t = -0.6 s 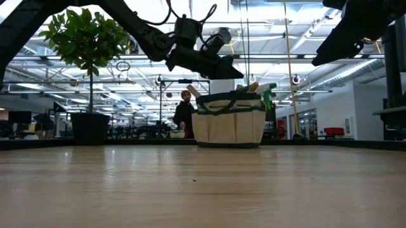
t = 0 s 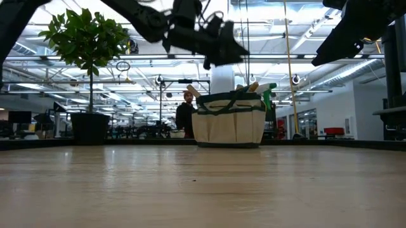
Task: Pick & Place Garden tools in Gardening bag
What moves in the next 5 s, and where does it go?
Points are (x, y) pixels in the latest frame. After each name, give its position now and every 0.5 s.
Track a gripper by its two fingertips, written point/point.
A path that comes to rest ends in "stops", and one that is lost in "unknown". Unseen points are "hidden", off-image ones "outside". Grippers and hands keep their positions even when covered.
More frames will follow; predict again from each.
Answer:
robot's left gripper: (244, 59)/(250, 53) (229, 37)/(233, 25) (212, 16)/outside outside (143, 2)/outside (129, 13)/outside (115, 18)/outside (105, 42)/(91, 25) (104, 53)/(91, 37) (108, 65)/(100, 51) (108, 67)/(99, 53)
robot's right gripper: (318, 54)/(313, 63) (318, 53)/(313, 63) (317, 53)/(313, 62) (317, 48)/(312, 59) (322, 31)/(315, 45) (323, 25)/(317, 38) (329, 26)/(324, 39) (334, 47)/(329, 60) (344, 56)/(336, 70) (345, 78)/(335, 91) (344, 77)/(334, 90)

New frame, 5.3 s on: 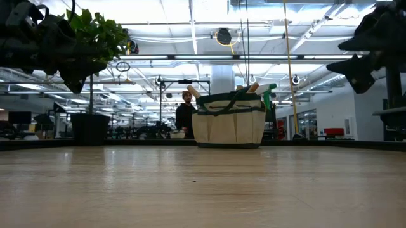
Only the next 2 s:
robot's right gripper: (339, 55)/(329, 71) (337, 42)/(326, 60) stops

